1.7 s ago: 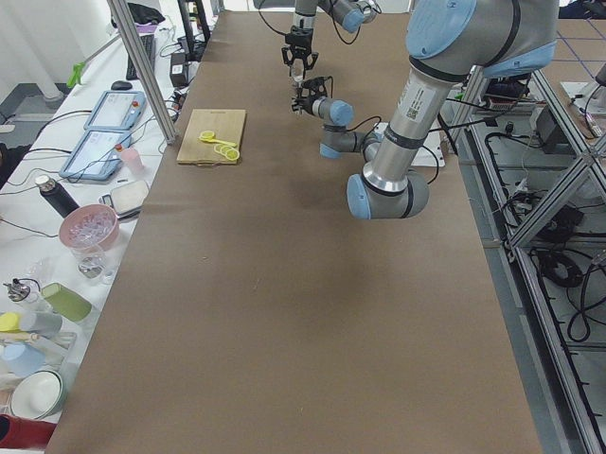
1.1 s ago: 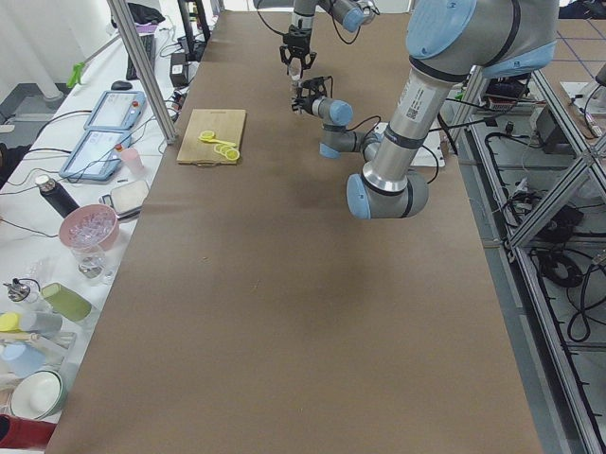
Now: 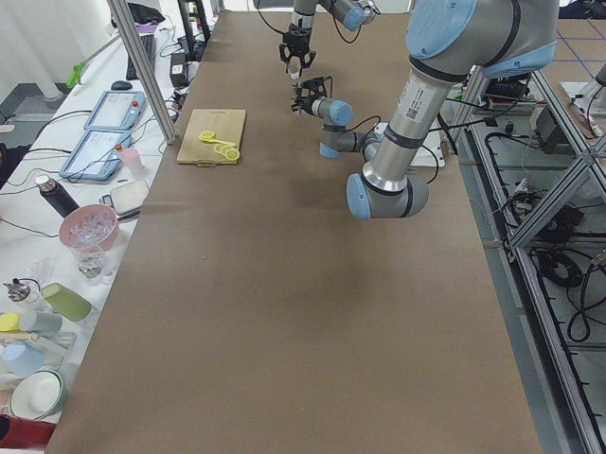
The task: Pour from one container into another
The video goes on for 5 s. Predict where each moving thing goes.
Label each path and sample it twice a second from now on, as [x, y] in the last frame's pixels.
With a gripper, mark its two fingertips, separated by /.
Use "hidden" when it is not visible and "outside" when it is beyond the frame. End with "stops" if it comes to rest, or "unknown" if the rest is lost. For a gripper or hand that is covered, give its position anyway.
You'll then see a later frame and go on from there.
small clear glass: [294, 68] [294, 59] [294, 50] [291, 46] [287, 44] [284, 44] [281, 48] [280, 51] [280, 56] [283, 64] [287, 71]
steel jigger: [298, 98] [298, 98] [297, 98] [291, 101] [284, 104] [274, 105] [260, 102] [258, 106] [256, 113] [255, 124] [254, 126]
robot's left gripper: [294, 100]/[298, 99] [294, 100]/[298, 99] [293, 100]/[297, 99] [292, 101]/[296, 99] [283, 103]/[287, 102] [270, 109]/[274, 107] [256, 103]/[260, 102] [254, 104]/[259, 103] [252, 115]/[256, 114] [250, 126]/[254, 125] [251, 134]/[255, 132]
robot's right gripper: [300, 78]/[289, 75] [302, 66]/[290, 63] [300, 58]/[288, 55] [299, 55]/[288, 52] [295, 51]/[284, 48] [290, 53]/[279, 50] [287, 57]/[277, 54] [286, 60]/[276, 58] [284, 63]/[275, 60] [288, 72]/[278, 69] [293, 81]/[284, 79]

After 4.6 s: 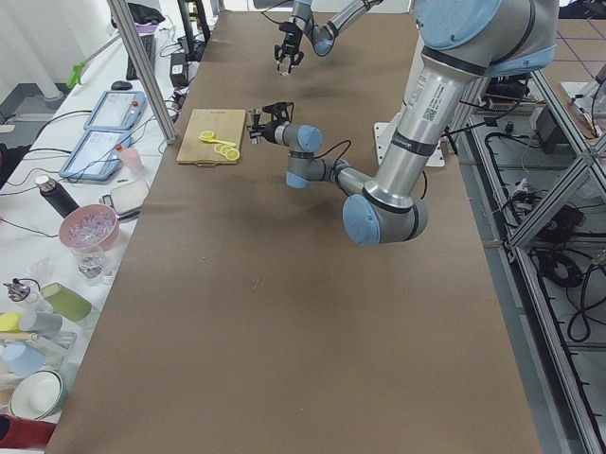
small clear glass: [284, 66] [287, 72] [291, 78] [292, 80] stops
steel jigger: [255, 127] [254, 126] [254, 126] [246, 133] [237, 143] [227, 153] [228, 158] [230, 164] [233, 169] [235, 174] [237, 179]
robot's left gripper: [250, 129]/[254, 127] [251, 133]/[255, 132] [248, 128]/[252, 126] [244, 133]/[248, 131] [224, 144]/[228, 142] [220, 157]/[223, 154] [224, 161]/[227, 158] [224, 169]/[225, 165] [226, 175]/[227, 171] [229, 180]/[229, 176] [231, 185]/[230, 182]
robot's right gripper: [289, 75]/[280, 72] [294, 83]/[285, 81] [296, 86]/[287, 84] stops

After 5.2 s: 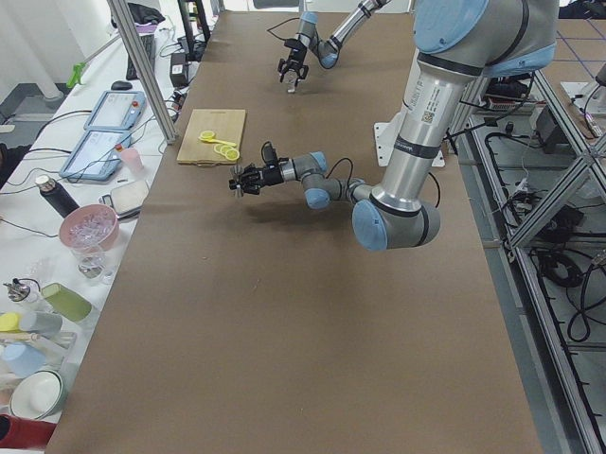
steel jigger: [238, 181] [240, 184] [243, 187] [244, 189] [245, 191] [245, 191] [246, 191] [249, 193] stops
robot's left gripper: [231, 187]/[230, 183] [232, 191]/[232, 187] [236, 194]/[235, 190] [238, 196]/[237, 192] [238, 197]/[237, 193] [238, 197]/[237, 193] [238, 197]/[237, 193] [238, 198]/[237, 191] [239, 200]/[237, 191] [242, 201]/[239, 187] [245, 197]/[242, 181]
robot's right gripper: [296, 88]/[282, 83] [296, 85]/[281, 80] [293, 77]/[278, 72] [287, 64]/[271, 58] [280, 53]/[265, 47] [280, 48]/[268, 42] [286, 44]/[278, 37] [293, 37]/[289, 29] [300, 29]/[301, 19] [302, 24]/[305, 15] [310, 18]/[313, 9]

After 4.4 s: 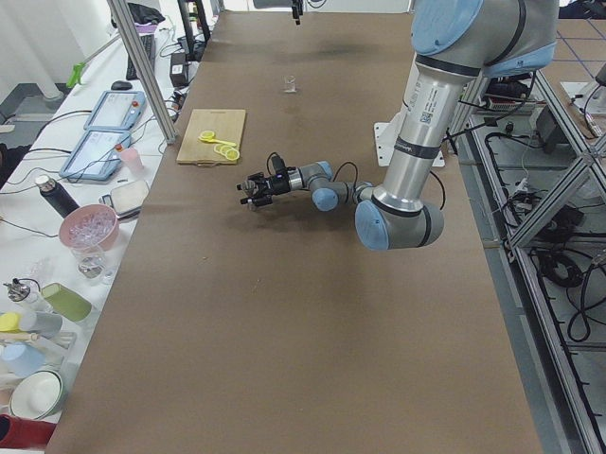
robot's left gripper: [241, 201]/[238, 189] [244, 199]/[240, 182] [249, 194]/[246, 177] [255, 195]/[252, 179] [260, 195]/[258, 178] [269, 189]/[267, 172] [271, 164]/[270, 149] [253, 149]/[255, 136] [232, 151]/[238, 135] [225, 182]/[230, 161] [222, 233]/[224, 208]
robot's right gripper: [301, 26]/[304, 17] [308, 19]/[311, 11] [311, 15]/[314, 7] stops

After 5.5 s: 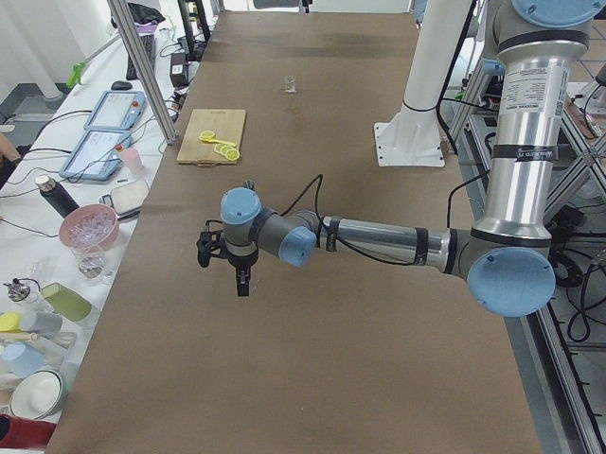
robot's left gripper: [244, 292]/[245, 263] [254, 332]/[252, 300] [257, 324]/[254, 292] [271, 320]/[270, 287] [278, 342]/[278, 307] [277, 352]/[277, 317] [276, 350]/[275, 315] [276, 348]/[275, 314] [276, 347]/[274, 313] stops

